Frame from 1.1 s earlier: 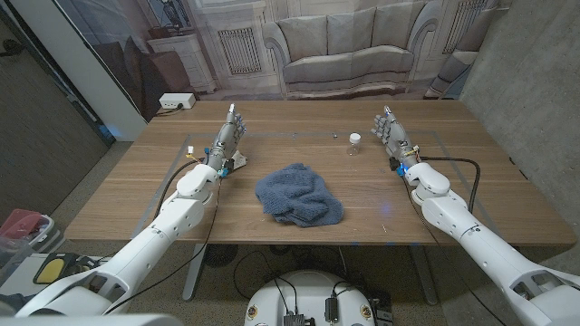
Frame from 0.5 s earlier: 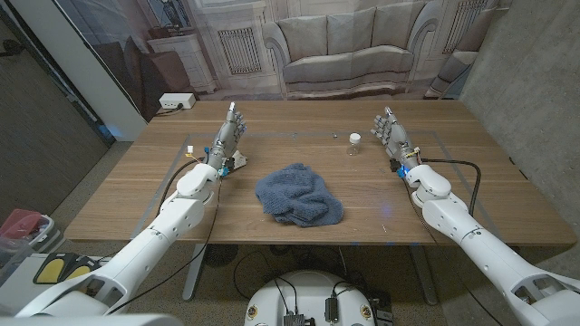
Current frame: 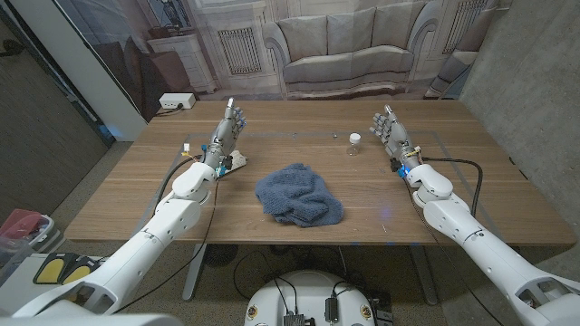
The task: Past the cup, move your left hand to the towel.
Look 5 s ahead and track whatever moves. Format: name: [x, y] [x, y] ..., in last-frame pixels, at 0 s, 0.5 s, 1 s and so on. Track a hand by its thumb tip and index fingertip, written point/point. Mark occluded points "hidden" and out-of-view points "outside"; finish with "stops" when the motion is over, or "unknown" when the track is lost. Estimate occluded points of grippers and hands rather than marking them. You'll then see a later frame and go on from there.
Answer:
left robot hand: [231, 100]/[238, 109] [227, 99]/[234, 106] [222, 100]/[229, 105] [217, 102]/[226, 104] [213, 105]/[222, 105] [210, 108]/[220, 104] [217, 110]/[227, 103] [234, 112]/[236, 103] [244, 116]/[244, 105] [248, 121]/[248, 103] [256, 124]/[255, 103]
right robot hand: [387, 106]/[376, 114] [389, 106]/[377, 114] [391, 107]/[378, 115] [392, 106]/[380, 114] [394, 105]/[383, 113] [395, 106]/[383, 114] [395, 107]/[383, 115] [396, 106]/[384, 114] stops

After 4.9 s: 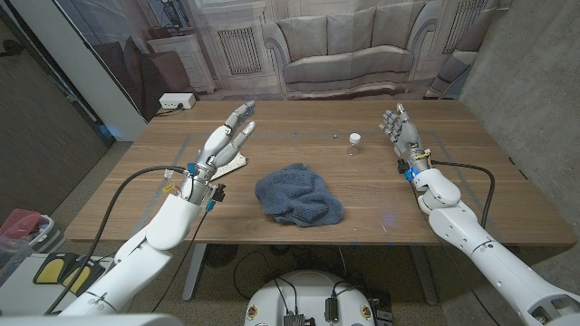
left robot hand: [254, 123]/[254, 102] [265, 128]/[262, 104] [275, 132]/[270, 106] [288, 137]/[279, 108] [298, 144]/[284, 111] [304, 151]/[286, 114] [304, 154]/[286, 116] [306, 156]/[288, 120] [307, 159]/[289, 124] [308, 163]/[290, 128] [309, 166]/[293, 131]

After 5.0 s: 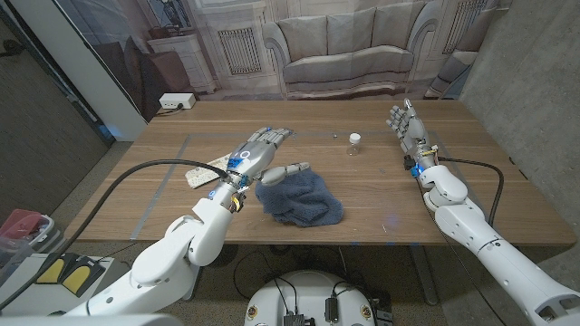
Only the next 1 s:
left robot hand: [309, 166]/[293, 131] [310, 169]/[295, 136] [314, 175]/[297, 142]

